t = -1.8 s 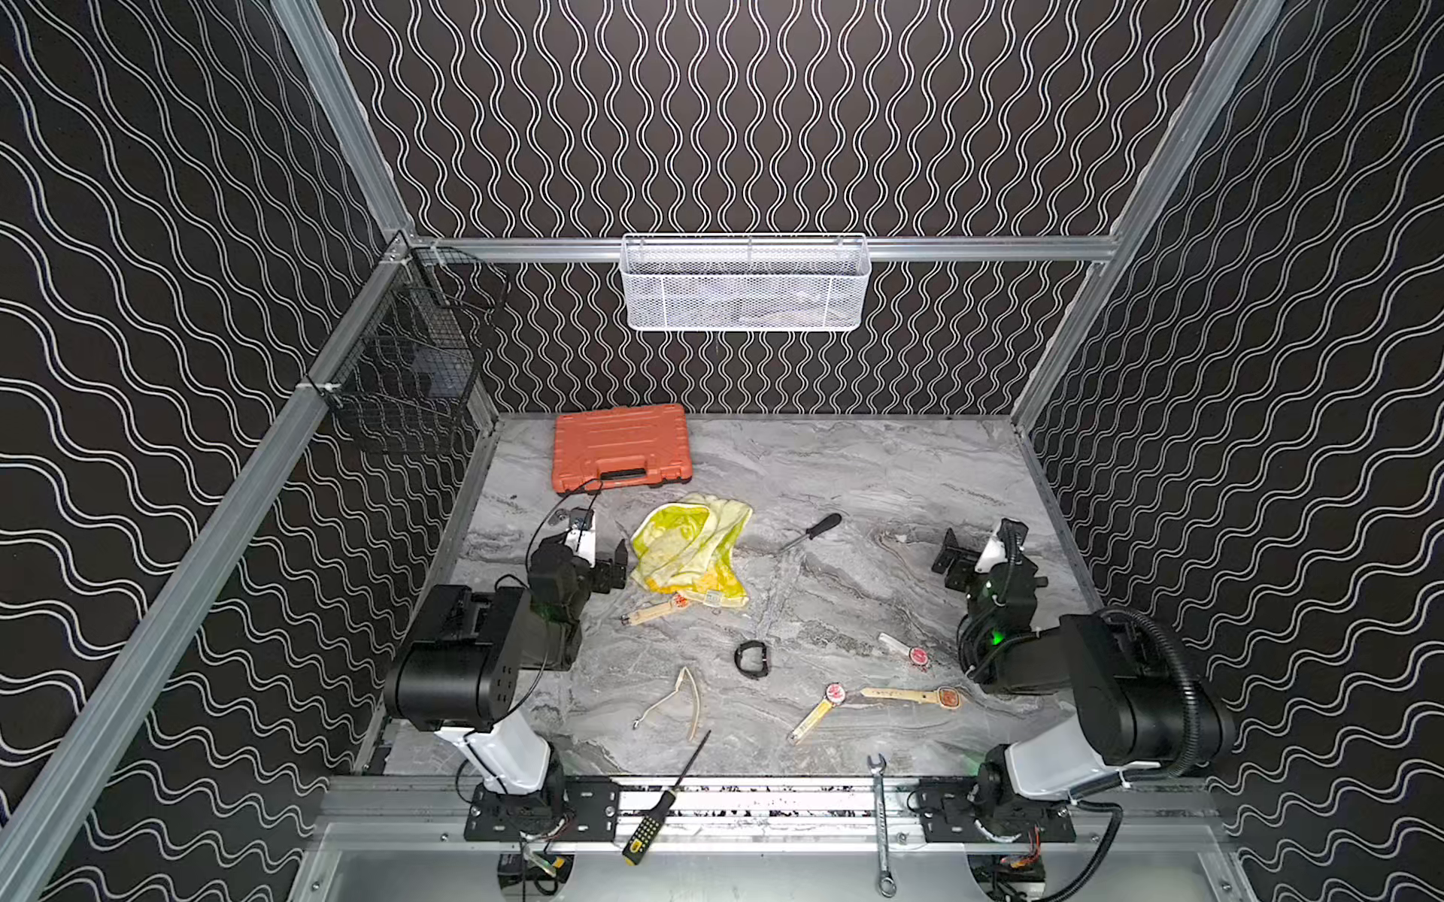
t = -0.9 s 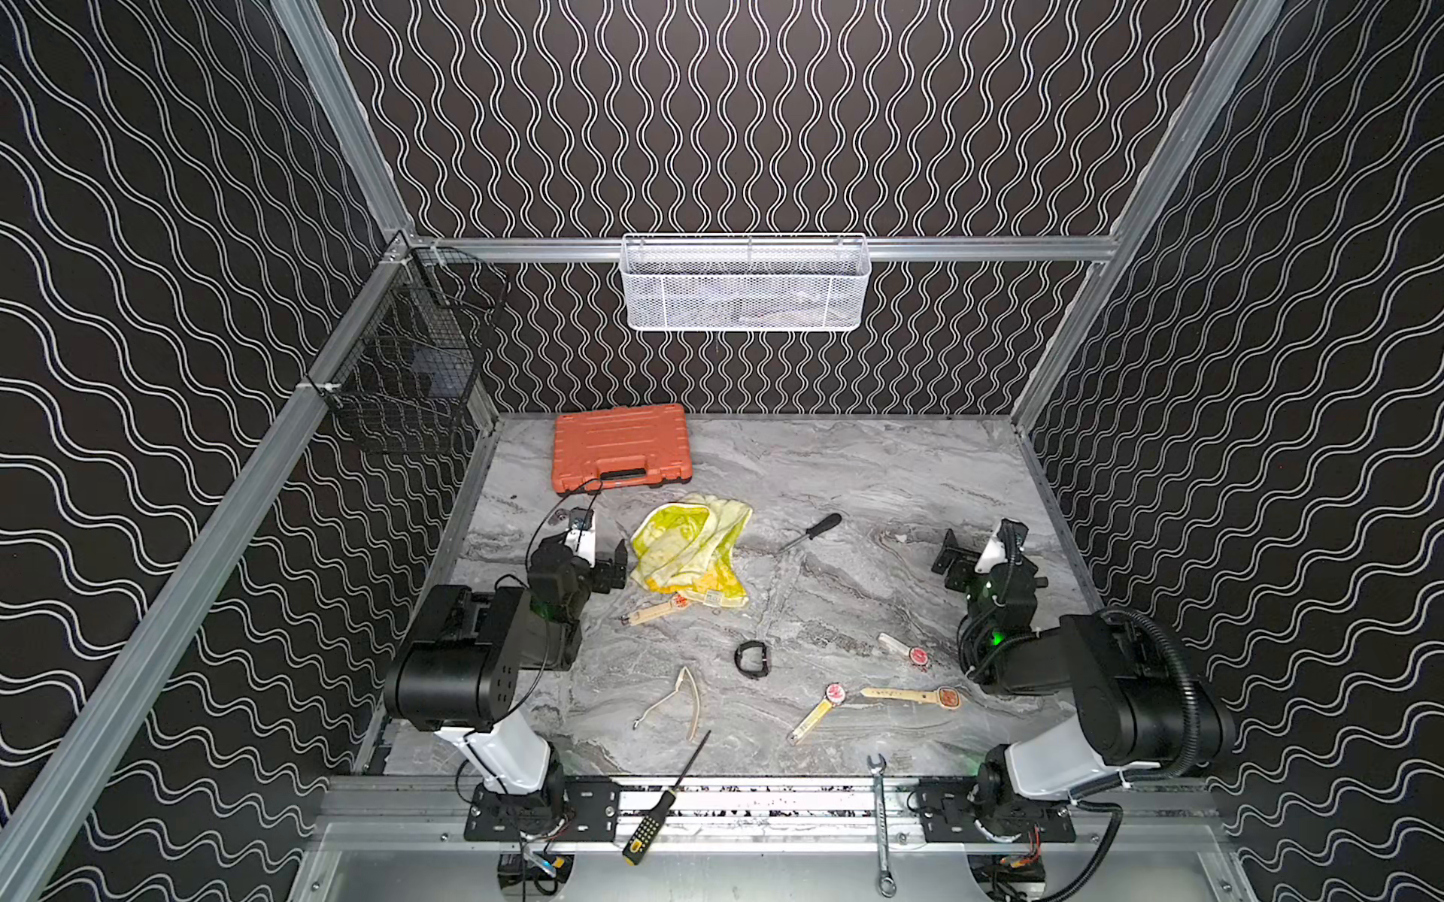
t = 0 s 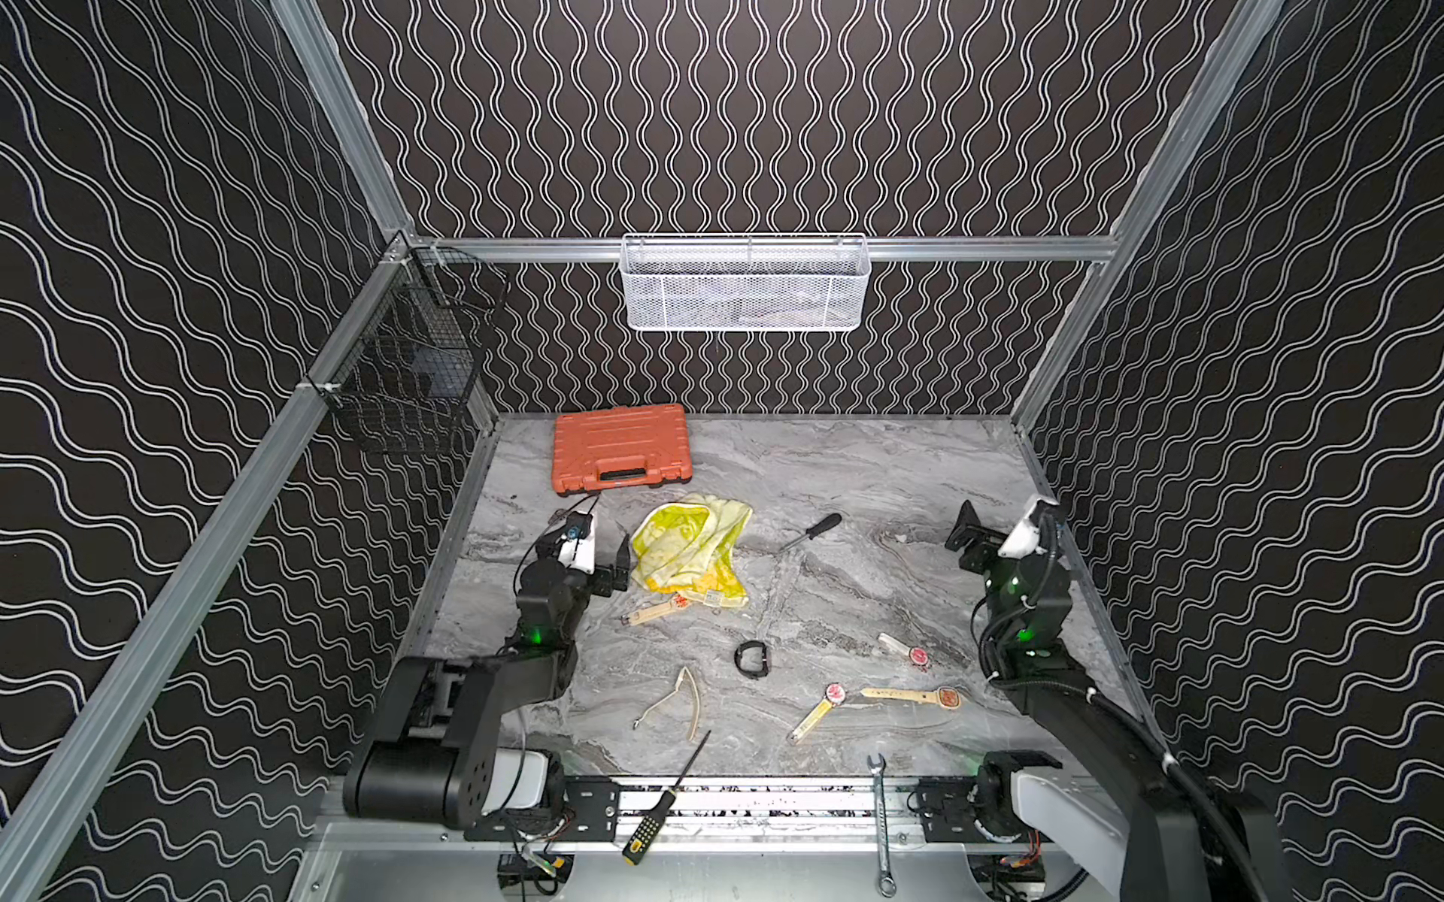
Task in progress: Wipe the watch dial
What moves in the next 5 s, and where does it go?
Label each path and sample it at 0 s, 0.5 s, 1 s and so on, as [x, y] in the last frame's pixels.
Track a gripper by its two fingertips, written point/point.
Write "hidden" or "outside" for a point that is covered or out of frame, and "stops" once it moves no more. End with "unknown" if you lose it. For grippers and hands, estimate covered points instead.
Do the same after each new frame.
robot's left gripper: [571, 524]/[626, 536] [659, 506]/[708, 532] [672, 523]/[721, 547] [618, 536]/[677, 551] [592, 559]/[646, 554] [600, 557]/[651, 551] [604, 563]/[654, 557] [613, 565]/[661, 558] stops
robot's right gripper: [970, 502]/[1029, 521] [967, 486]/[1016, 510] [893, 537]/[939, 541] [796, 565]/[844, 551] [756, 553]/[803, 542] [728, 538]/[774, 535] [744, 543]/[788, 544] [785, 594]/[834, 591] [845, 613]/[900, 626] [863, 609]/[917, 634] [892, 620]/[938, 651]

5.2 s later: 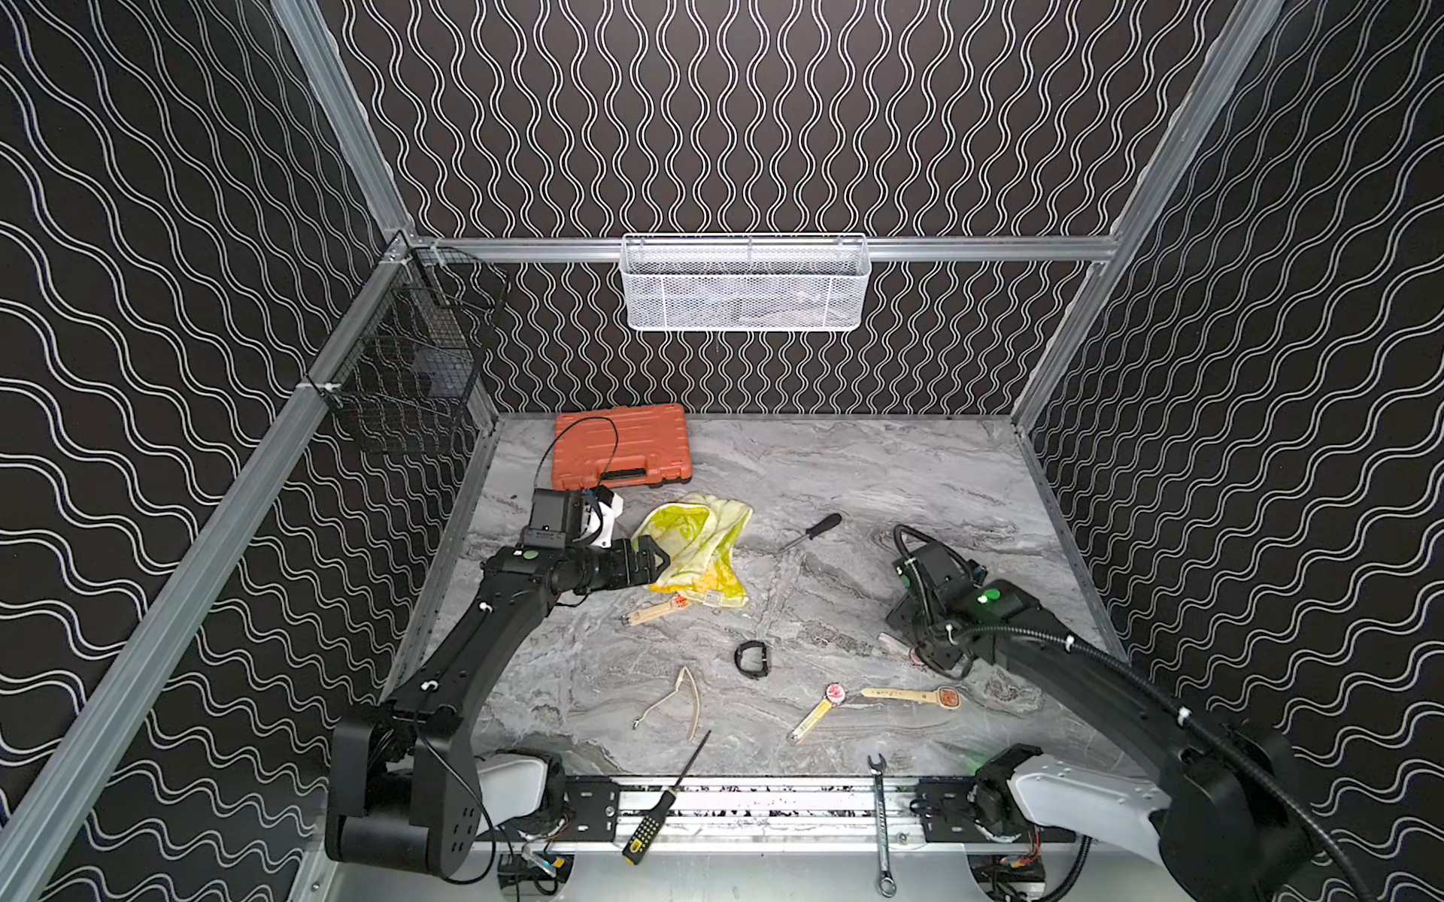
white-strap watch with pink dial: [905, 649] [905, 649] hidden hidden hidden hidden hidden [792, 645] stops
robot's left gripper: [621, 568]/[667, 560] [620, 566]/[666, 559] [620, 565]/[666, 558] [620, 566]/[667, 559] [620, 567]/[667, 559] [620, 566]/[667, 559] [641, 568]/[680, 557] [703, 557]/[722, 554] [697, 567]/[723, 562] [673, 579]/[707, 574] [666, 578]/[703, 574]
robot's right gripper: [899, 617]/[928, 642] [893, 622]/[911, 665] [886, 632]/[897, 659] [888, 640]/[898, 659] [900, 659]/[910, 672] [905, 664]/[910, 669] [845, 615]/[852, 617] [806, 584]/[814, 583] [800, 605]/[820, 604] [773, 649]/[800, 653] [788, 646]/[808, 650]

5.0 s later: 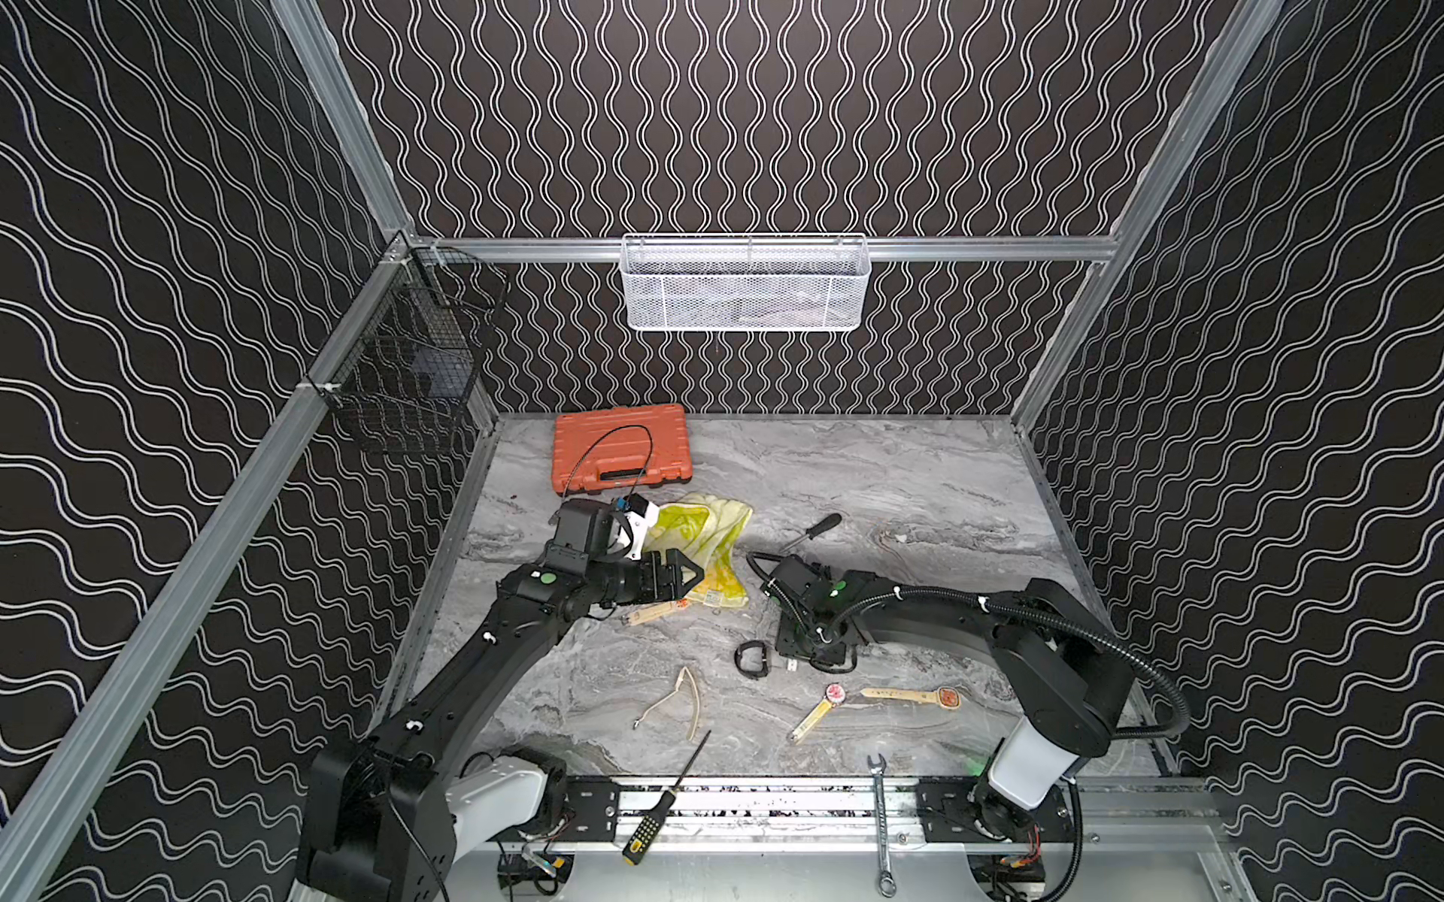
white-strap watch with pink dial: [792, 645] hidden [828, 564] [810, 532] [792, 520] [780, 522] [773, 523] [769, 523] [767, 523] [761, 538] [758, 554]
robot's left gripper: [666, 578]/[703, 574] [668, 579]/[704, 575] [714, 550]/[731, 546] [756, 524]/[752, 528] [759, 526]/[756, 539] [762, 536]/[770, 547] [765, 532]/[771, 540] [767, 530]/[768, 530] [764, 522]/[764, 523] [754, 530]/[755, 531] [754, 547]/[755, 548]
robot's right gripper: [788, 646]/[808, 650] [801, 642]/[807, 643] [829, 567]/[834, 567] [820, 523]/[823, 521] [795, 528]/[797, 527] [781, 525]/[783, 524] [773, 530]/[775, 529] [768, 540]/[770, 539] [768, 561]/[773, 556] [788, 571]/[803, 551] [773, 602]/[771, 573]

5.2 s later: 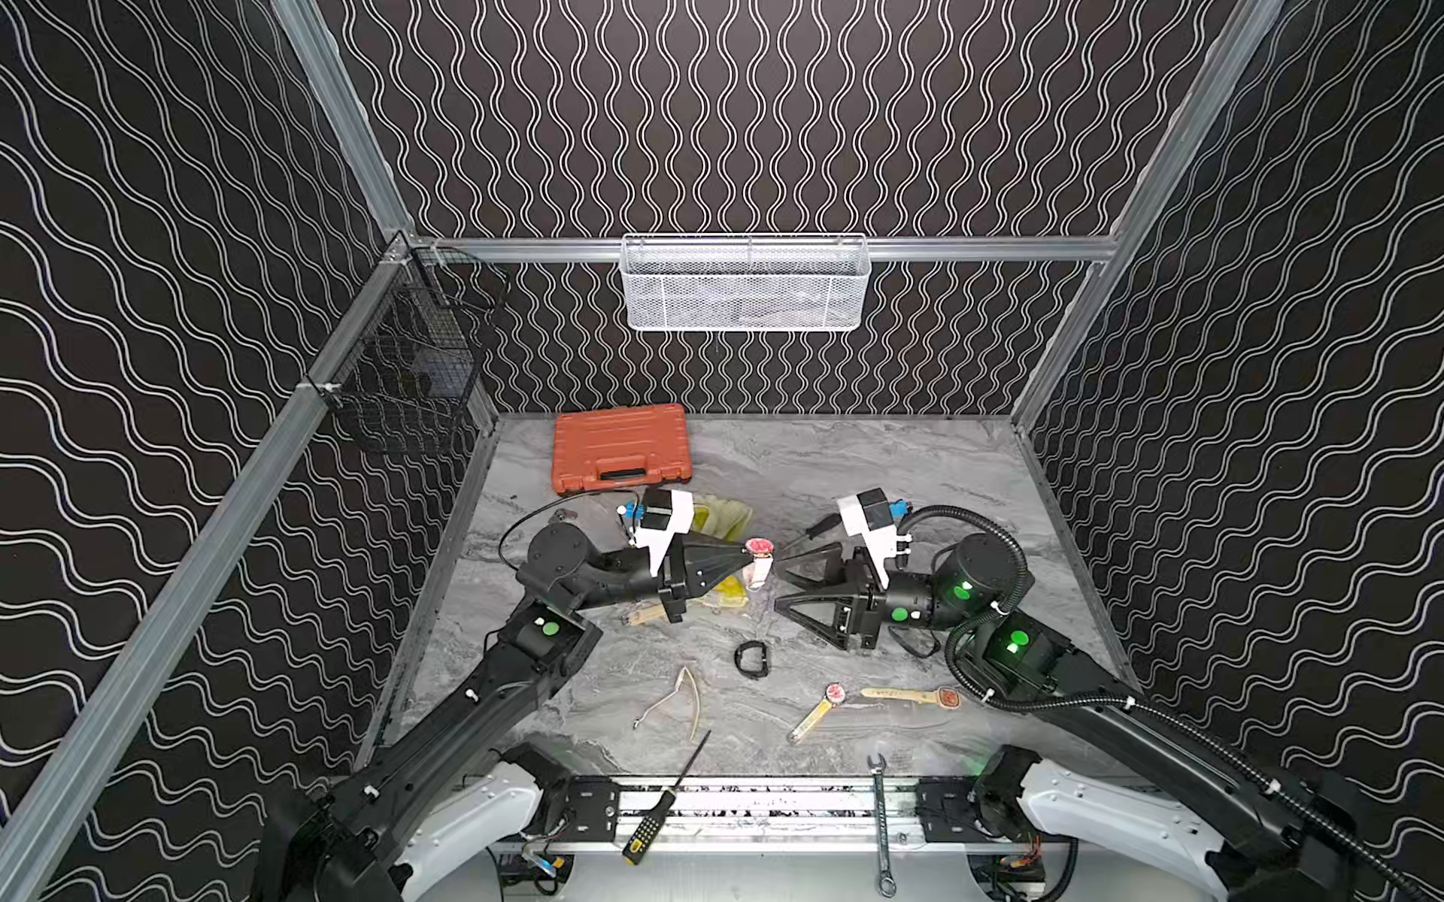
white-strap watch with pink dial: [758, 559] [757, 565] [756, 571] [755, 572] [752, 571] [752, 570] [754, 570] [755, 575] [760, 567] [771, 560] [791, 557]
robot's left gripper: [754, 552]/[754, 554] [753, 558]/[753, 560] [751, 564]/[751, 566] [750, 563]/[750, 565] [750, 561]/[750, 562] [750, 561]/[750, 562] [751, 558]/[751, 559] [749, 554]/[750, 561] [707, 504]/[733, 536] [675, 509]/[715, 523] [658, 534]/[692, 536]
robot's right gripper: [776, 601]/[774, 568] [761, 625]/[753, 579] [753, 608]/[741, 576] [745, 596]/[739, 583] [745, 602]/[739, 588] [763, 613]/[748, 575] [743, 593]/[738, 578] [746, 585]/[745, 584] [752, 572]/[752, 571] [773, 562]/[774, 562] [787, 568]/[789, 567]

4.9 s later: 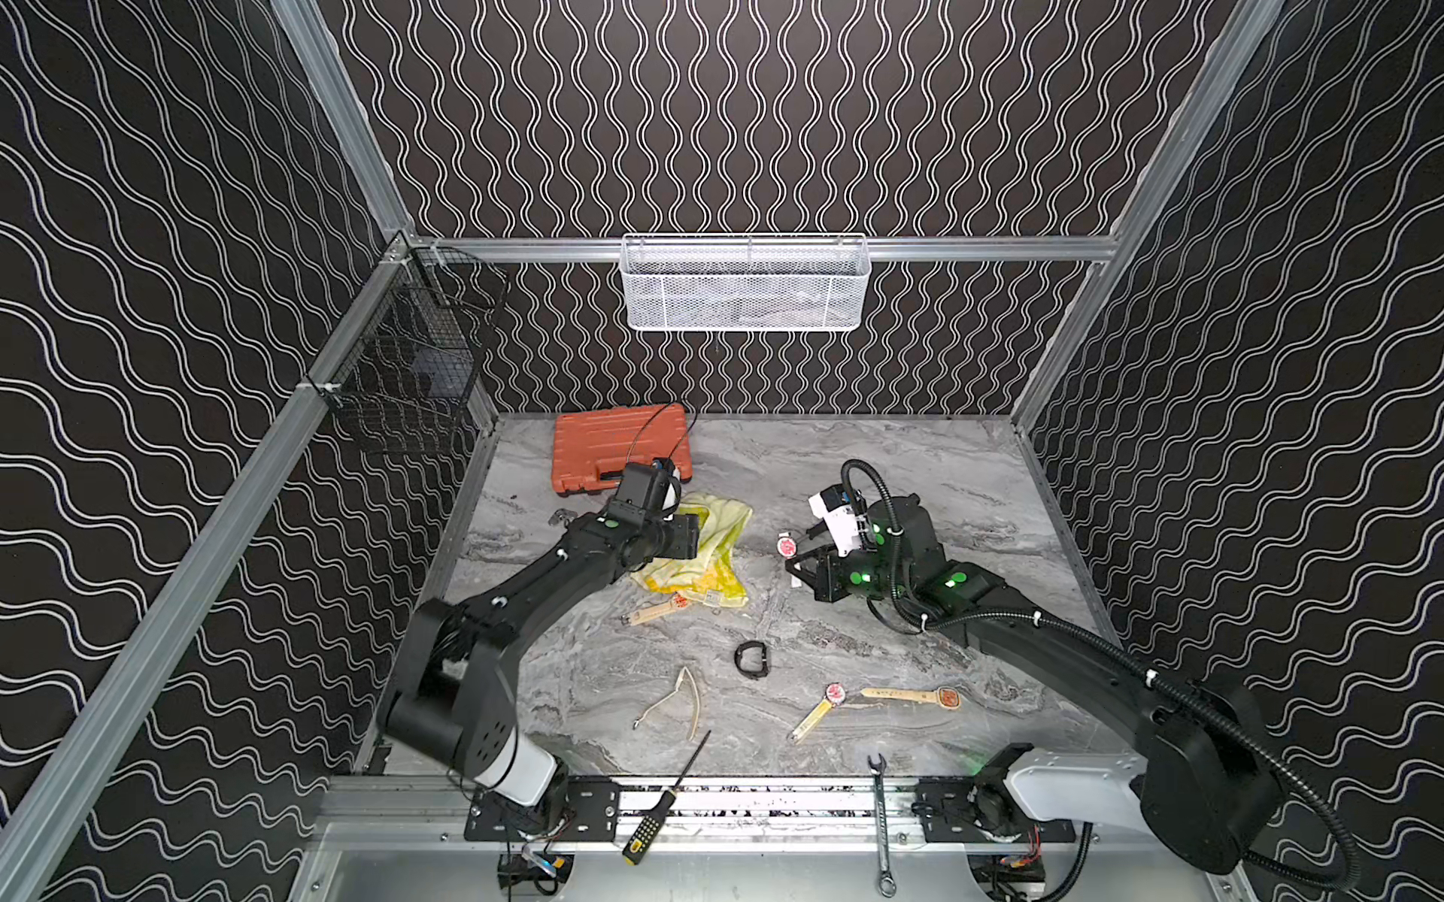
white-strap watch with pink dial: [790, 555] [797, 566] [805, 577] [811, 588] [815, 598] [802, 609] [787, 611] stops
yellow cloth: [695, 550] [706, 550] [718, 550] [735, 558] [763, 577] stops
robot's left gripper: [661, 530]/[696, 532] [657, 541]/[692, 542] [669, 553]/[678, 553] [733, 559]/[735, 559] [745, 570]/[764, 571] [725, 618]/[746, 621] [742, 624]/[744, 624] [756, 601]/[758, 601] [769, 604]/[770, 604] [768, 603]/[777, 607] [751, 592]/[769, 600]
robot's right gripper: [787, 564]/[788, 564] [799, 588]/[800, 588] [798, 592]/[800, 592] [812, 589]/[814, 588] [819, 601]/[820, 600] [797, 624]/[799, 624] [786, 623]/[787, 623] [782, 624]/[783, 624] [771, 620]/[772, 620] stops

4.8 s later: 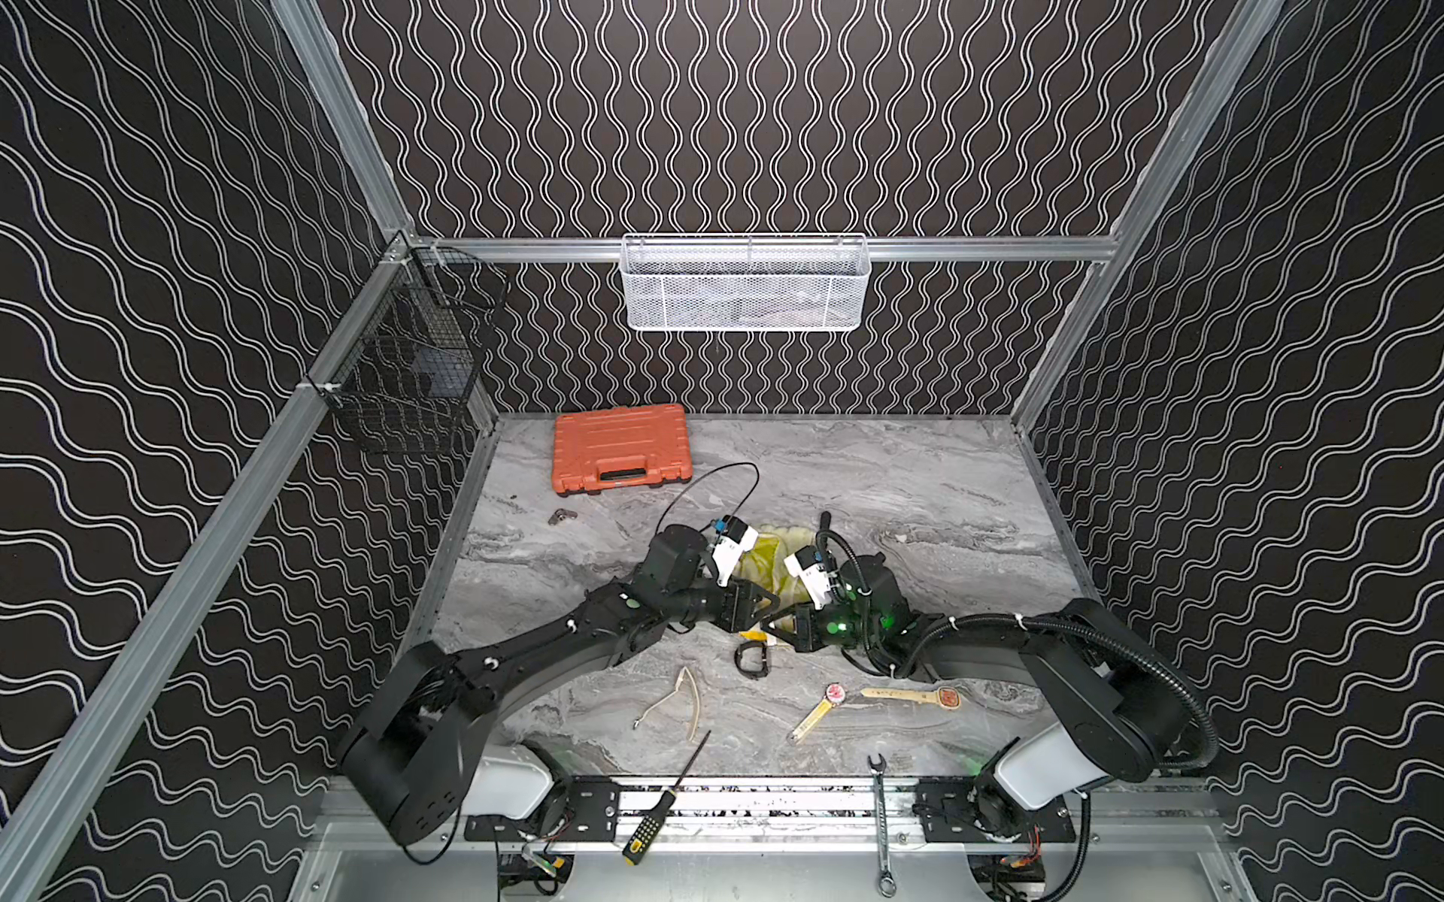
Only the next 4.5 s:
white-strap watch with pink dial: [781, 620] [783, 622] [800, 610] [811, 598] [795, 586] [779, 575] [765, 575] [768, 577] [768, 589] [767, 597]
robot's left gripper: [762, 594]/[778, 601] [721, 612]/[743, 619] [732, 626]/[752, 634] [747, 619]/[762, 630] [765, 615]/[777, 626] [775, 606]/[781, 618] stops
robot's right gripper: [761, 624]/[762, 624] [765, 627]/[766, 627] [794, 621]/[795, 621] [799, 608]/[800, 608] [782, 594]/[782, 594] [772, 588]/[772, 587] [756, 587]/[756, 586] [759, 591]/[759, 590] [773, 593]/[775, 586] [770, 603]/[773, 592]

